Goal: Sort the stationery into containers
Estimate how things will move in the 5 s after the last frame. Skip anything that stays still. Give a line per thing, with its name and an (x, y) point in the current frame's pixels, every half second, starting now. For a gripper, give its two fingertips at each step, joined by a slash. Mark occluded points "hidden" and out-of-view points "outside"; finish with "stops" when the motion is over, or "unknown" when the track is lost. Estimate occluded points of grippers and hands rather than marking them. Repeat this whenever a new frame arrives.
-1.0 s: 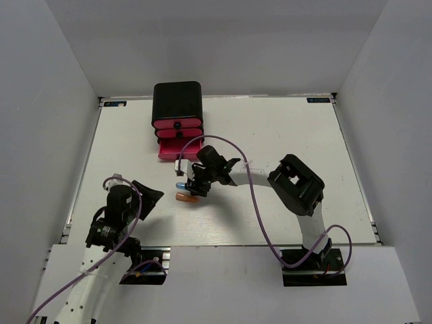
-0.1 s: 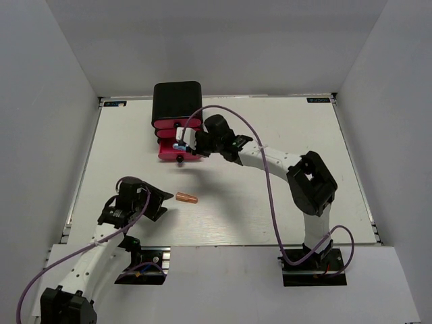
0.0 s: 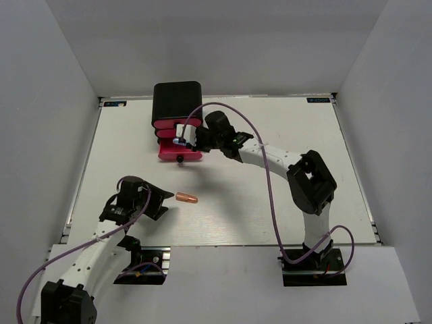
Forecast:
blue translucent cap: (184, 143) hidden hidden (188, 153) stops
orange translucent cap: (187, 198) (187, 198) (187, 198) (187, 198) (191, 194) (191, 167) (187, 150) (181, 148) stops
robot's left gripper: (167, 207)/(173, 194) (170, 207)/(175, 193) (172, 209)/(177, 194) (177, 200)/(184, 186) (185, 195)/(188, 190) (185, 179)/(187, 174) (180, 145)/(182, 140) (174, 150)/(175, 145) (173, 154)/(175, 138) (175, 158)/(175, 158) (179, 175)/(179, 175)
robot's right gripper: (189, 145)/(190, 140) (188, 145)/(188, 140) (193, 152)/(193, 141) (211, 158)/(213, 146) (228, 165)/(232, 153) (236, 168)/(240, 156) (240, 168)/(244, 156) (242, 170)/(246, 158) (243, 171)/(248, 159) (245, 174)/(249, 161) (245, 174)/(250, 162)

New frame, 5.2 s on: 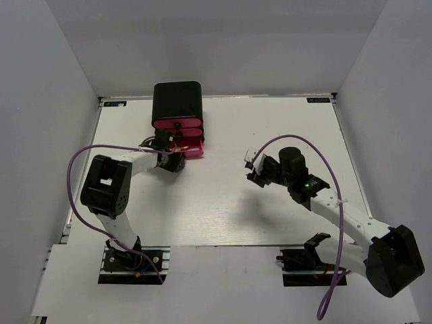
pink bottom drawer: (182, 147) (181, 141) (181, 140) (184, 139) (186, 138) stops
robot's left gripper: (181, 167)/(182, 164) (180, 163)/(184, 149) (180, 162)/(184, 145) (184, 159)/(189, 141) (182, 164)/(186, 149) (173, 167)/(177, 150) (173, 162)/(177, 145) (173, 160)/(176, 142) (175, 156)/(178, 138) (175, 177)/(180, 167) (166, 161)/(181, 155)
robot's right gripper: (246, 174)/(251, 162) (248, 172)/(253, 160) (248, 172)/(254, 160) (249, 173)/(254, 161) (249, 174)/(255, 162) (249, 175)/(255, 163) (250, 175)/(256, 163) (251, 175)/(256, 163) (251, 175)/(256, 163) (251, 178)/(258, 162) (248, 172)/(262, 157)

